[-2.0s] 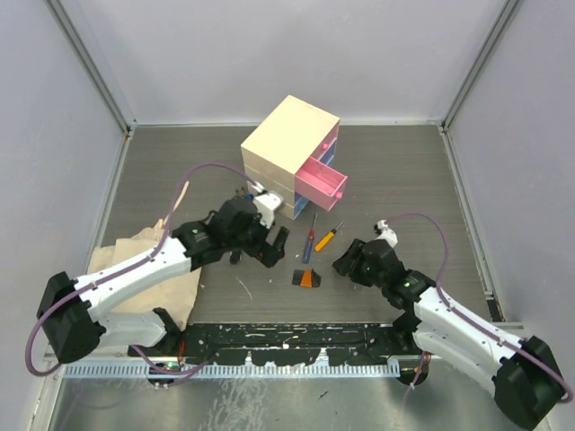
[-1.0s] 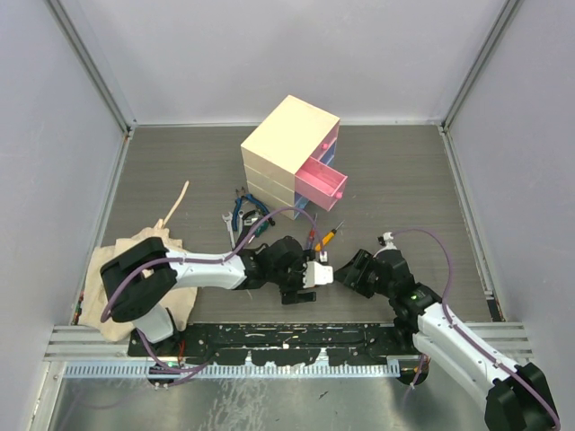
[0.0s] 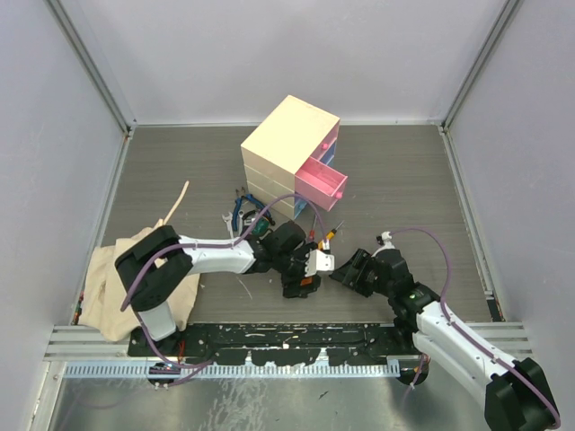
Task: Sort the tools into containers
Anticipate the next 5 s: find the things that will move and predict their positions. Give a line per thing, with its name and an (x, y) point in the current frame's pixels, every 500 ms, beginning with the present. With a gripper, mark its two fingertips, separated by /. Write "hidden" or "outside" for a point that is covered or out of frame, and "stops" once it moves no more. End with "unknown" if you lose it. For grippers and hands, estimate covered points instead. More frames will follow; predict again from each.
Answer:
orange and black hex key set: (306, 278) (306, 278) (306, 279) (306, 280) (309, 280) (313, 280) (315, 280) (318, 279) (330, 275) (341, 237) (351, 187)
robot's left gripper: (308, 270)/(307, 296) (309, 264)/(309, 289) (309, 269)/(308, 292) (309, 273)/(308, 287) (306, 273)/(309, 286) (309, 273)/(314, 284) (310, 274)/(316, 285) (312, 268)/(320, 283) (292, 240)/(306, 260) (223, 173)/(258, 185) (206, 139)/(239, 138)
robot's right gripper: (331, 275)/(342, 282) (330, 275)/(342, 282) (329, 275)/(341, 282) (329, 275)/(341, 282) (329, 274)/(338, 283) (318, 278)/(326, 287) (319, 277)/(322, 281) (323, 275)/(323, 276) (335, 274)/(336, 275) (362, 230)/(363, 231) (371, 180)/(372, 181)

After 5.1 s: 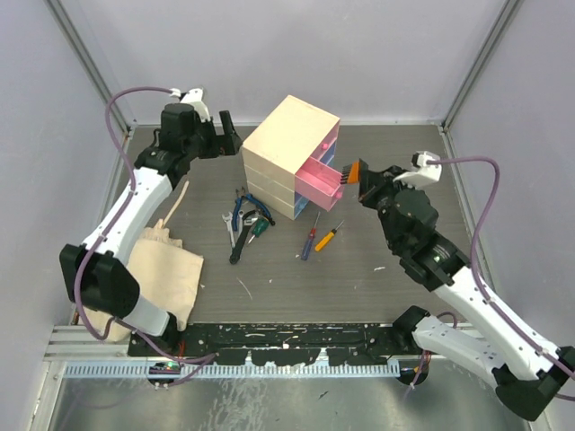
orange and black hex key set: (354, 172) (328, 170) (320, 170) (317, 171) hidden (322, 188) (322, 188) (320, 187) (319, 186) hidden hidden
small pink drawer: (321, 183) (321, 183) (321, 183) (321, 183) (321, 183) (321, 183) (321, 183) (319, 182) (315, 180) (307, 175) (303, 173)
robot's left gripper: (212, 144)/(242, 141) (239, 142)/(259, 139) (243, 151)/(262, 148) stops
robot's right gripper: (362, 171)/(363, 171) (335, 166)/(336, 166) (326, 165)/(327, 165) (317, 169)/(319, 169) (314, 166)/(324, 168) (332, 165)/(342, 167) (355, 193)/(362, 196) (343, 198)/(351, 201) (329, 193)/(337, 196) (312, 180)/(320, 184) (305, 178)/(313, 183)

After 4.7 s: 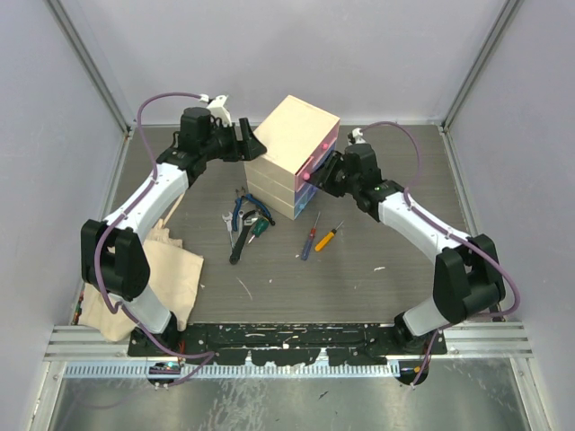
robot's right gripper: (306, 180)/(314, 184) (304, 179)/(313, 183) (313, 181)/(323, 186) (306, 176)/(316, 180) (308, 179)/(317, 183) (345, 182)/(354, 189) (359, 161)/(367, 170) (349, 143)/(354, 151) (338, 144)/(341, 152) (326, 146)/(327, 154) (324, 145)/(324, 152)

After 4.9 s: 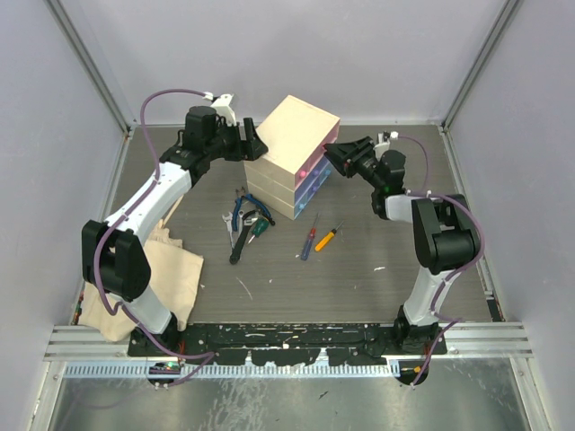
cream drawer cabinet: (290, 156) (290, 156) (294, 158) (299, 160) (303, 162) (304, 162) (305, 163) (308, 164) (314, 165) (320, 166) (324, 166)
wide pink drawer: (324, 145) (324, 145) (327, 148) (331, 153) (334, 157) (335, 158) (336, 159) (338, 161) (344, 167) (347, 174) (350, 182)
robot's left gripper: (247, 148)/(268, 149) (247, 148)/(268, 149) (247, 148)/(268, 149) (249, 148)/(271, 150) (234, 143)/(264, 146) (288, 125)/(316, 148) (293, 149)/(313, 178) (289, 146)/(310, 173) (292, 149)/(313, 174) stops
robot's right gripper: (324, 146)/(324, 153) (322, 145)/(322, 149) (325, 148)/(325, 151) (334, 155)/(334, 159) (335, 158)/(336, 161) (335, 157)/(336, 161) (335, 158)/(336, 161) (339, 162)/(340, 166) (343, 170)/(344, 174) (347, 182)/(348, 186) (352, 197)/(353, 200)

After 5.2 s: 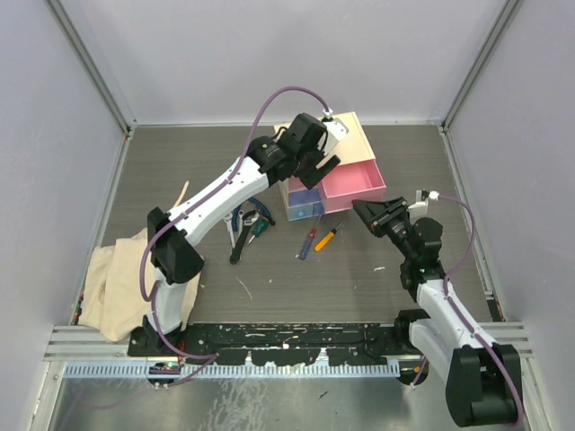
robot's left gripper: (292, 151)/(314, 174) (292, 150)/(314, 173) (292, 150)/(314, 173) (293, 146)/(317, 170) (241, 145)/(273, 163) (202, 194)/(229, 197) (214, 210)/(234, 210) (222, 238)/(242, 240) (230, 243)/(246, 246) (233, 243)/(245, 246) (235, 244)/(244, 246)
robot's right gripper: (353, 202)/(354, 205) (355, 211)/(356, 214) (354, 215)/(357, 220) (364, 221)/(371, 229) (374, 221)/(385, 230) (373, 223)/(383, 233) (368, 229)/(379, 238) (364, 230)/(374, 240) stops

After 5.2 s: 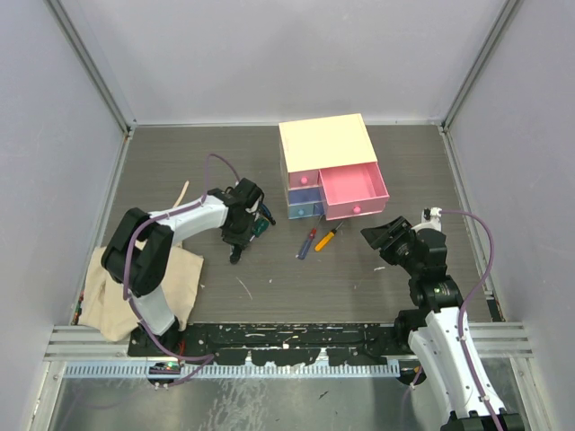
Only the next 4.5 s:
silver wrench: (231, 233) (230, 239) (229, 241) (229, 241) hidden hidden (226, 244) stops
black-handled adjustable wrench: (243, 237) (243, 234) (246, 247) (247, 250) (248, 250) (249, 250) (249, 251) (250, 251) (251, 252) (252, 256)
robot's left gripper: (236, 244)/(243, 246) (236, 238)/(243, 240) (238, 254)/(247, 256) (239, 256)/(253, 259) (246, 258)/(258, 261) (230, 265)/(250, 270) (237, 249)/(258, 253) (240, 256)/(256, 259) (248, 257)/(253, 258) (249, 262)/(254, 263)
robot's right gripper: (363, 231)/(372, 240) (363, 231)/(373, 240) (363, 231)/(373, 240) (363, 231)/(373, 240) (363, 232)/(372, 241) (361, 234)/(371, 243) (361, 234)/(370, 243) (362, 234)/(371, 243) (377, 227)/(387, 236) (382, 201)/(393, 208)

